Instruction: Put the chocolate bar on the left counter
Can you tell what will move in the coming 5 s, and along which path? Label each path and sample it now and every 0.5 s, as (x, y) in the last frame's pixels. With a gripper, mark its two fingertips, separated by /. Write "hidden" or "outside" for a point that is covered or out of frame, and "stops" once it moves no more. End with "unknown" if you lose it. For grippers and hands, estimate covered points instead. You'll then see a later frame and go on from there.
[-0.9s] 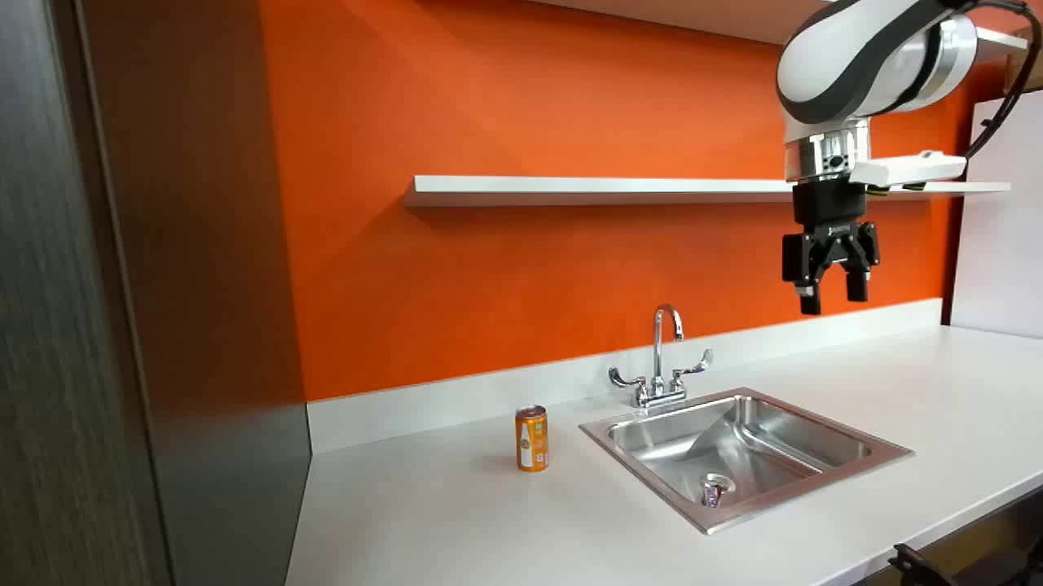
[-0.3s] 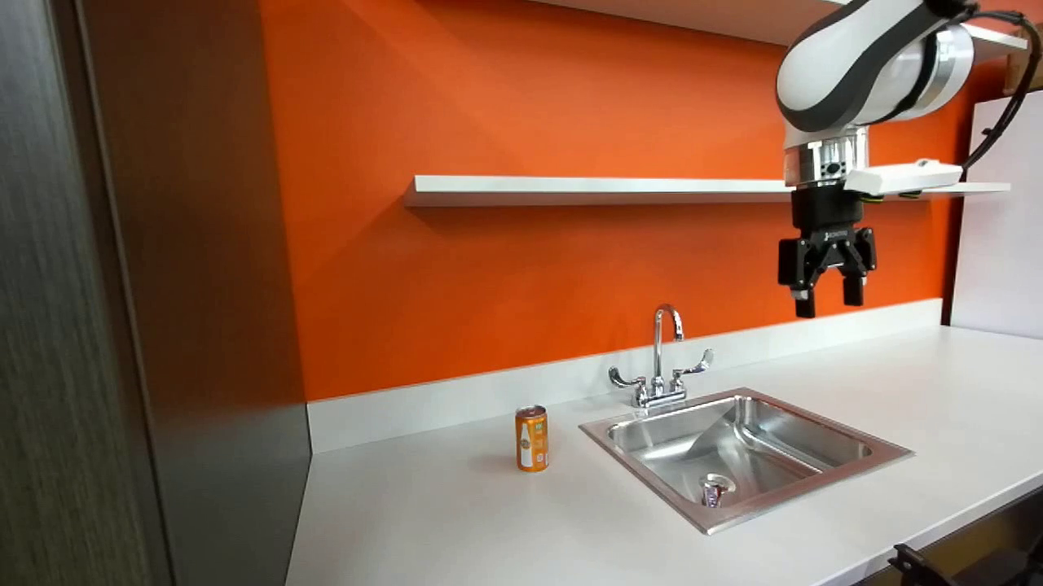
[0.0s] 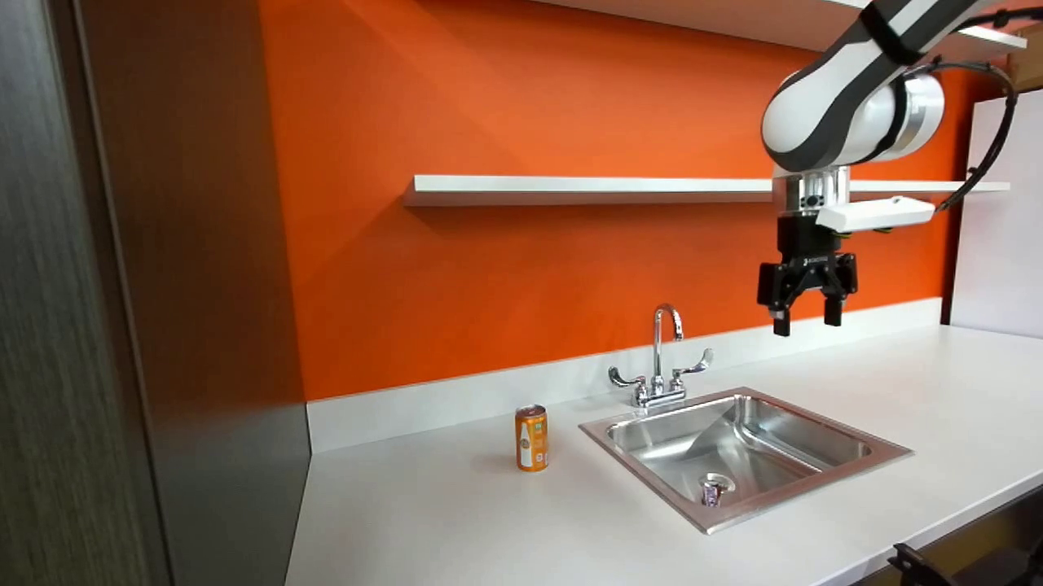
gripper: (829, 325)/(785, 335) (794, 363)/(747, 372) (767, 398)/(722, 405) (752, 430)/(706, 438) (738, 458)/(691, 464) (740, 476)/(692, 483) (745, 478)/(697, 485) (746, 479)/(698, 486) (744, 490)/(696, 497) (741, 496)/(693, 504) (732, 506)/(705, 510)

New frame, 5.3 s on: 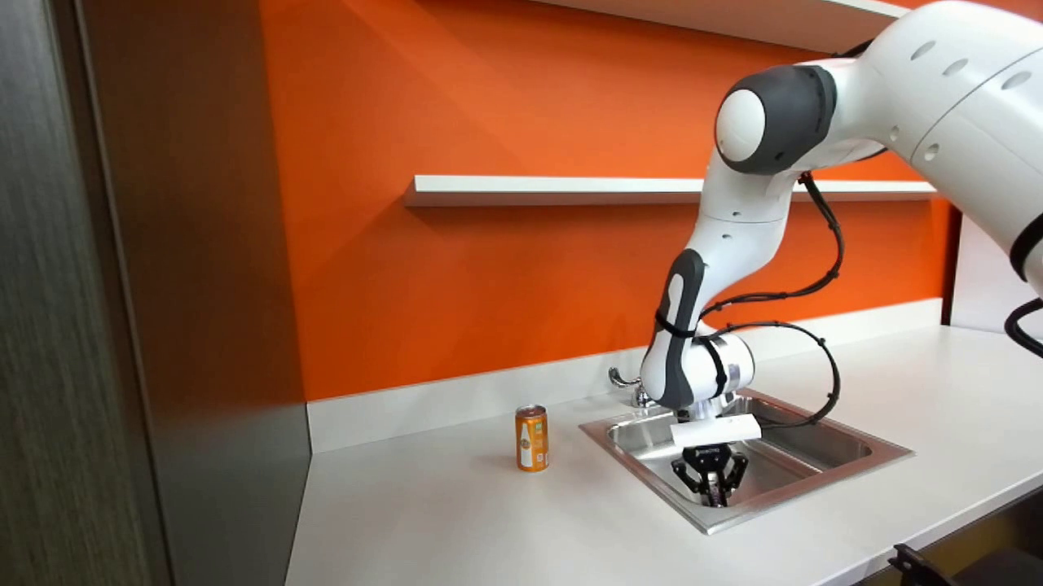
Snickers chocolate bar: (717, 508) (715, 506) (704, 495) (695, 474) (692, 456) (675, 449) (642, 467) (628, 487) stops
gripper: (725, 510)/(713, 512) (723, 510)/(714, 511) (707, 498)/(699, 500) (696, 473)/(687, 474) (694, 449)/(686, 451) (678, 442)/(671, 446) (642, 459)/(637, 464) (632, 487)/(627, 498) (640, 463)/(625, 492) (655, 446)/(626, 471) (685, 448)/(645, 466)

